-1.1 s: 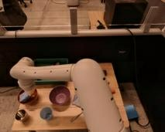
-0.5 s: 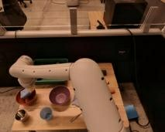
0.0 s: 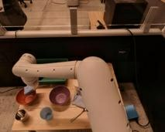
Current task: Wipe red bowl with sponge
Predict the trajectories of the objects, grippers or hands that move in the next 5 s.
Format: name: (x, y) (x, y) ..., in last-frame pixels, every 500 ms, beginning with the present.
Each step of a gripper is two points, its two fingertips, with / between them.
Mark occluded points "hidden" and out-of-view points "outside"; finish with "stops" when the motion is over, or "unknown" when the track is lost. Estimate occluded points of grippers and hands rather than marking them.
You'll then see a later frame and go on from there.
blue sponge: (29, 90) (29, 91) (29, 92) (30, 93) (30, 94) (31, 95) (31, 96) (31, 97) (32, 98) (31, 99) (31, 99)
robot's right gripper: (32, 87)/(31, 87) (35, 89)/(34, 88) (34, 92)/(33, 91) (35, 93)/(34, 92) (35, 94)/(34, 93) (35, 95)/(34, 94) (35, 95)/(34, 94) (35, 96)/(34, 95) (36, 96)/(35, 95) stops

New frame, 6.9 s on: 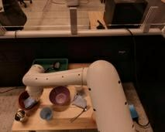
blue sponge: (30, 102) (29, 103) (28, 104) (29, 102) (30, 99) (27, 97) (24, 94) (24, 99) (27, 102) (29, 102) (29, 99)
red bowl: (28, 100) (28, 101) (26, 103) (26, 102) (26, 99) (26, 99) (25, 98) (26, 101) (26, 102) (26, 101) (26, 100)
metal cup: (21, 116) (20, 117) (19, 119) stops
robot's right gripper: (34, 99)/(33, 99) (34, 100)/(32, 100) (33, 102)/(31, 101) (36, 97)/(35, 97) (35, 96)/(34, 95) (32, 93)/(30, 93) (29, 91)/(27, 91) (28, 95)/(27, 95) (30, 98)/(29, 98) (33, 99)/(32, 99) (34, 96)/(33, 96)

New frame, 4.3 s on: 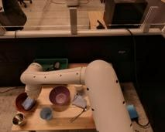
blue sponge: (29, 103) (29, 101) (28, 97) (26, 96) (25, 100) (26, 102) stops
red bowl: (26, 102) (26, 100) (25, 98) (24, 98) (25, 101) stops
robot's right gripper: (33, 99)/(31, 99) (34, 97)/(33, 97) (33, 93)/(32, 93) (31, 92)/(30, 92) (30, 97)/(28, 97) (31, 98)/(30, 98) stops

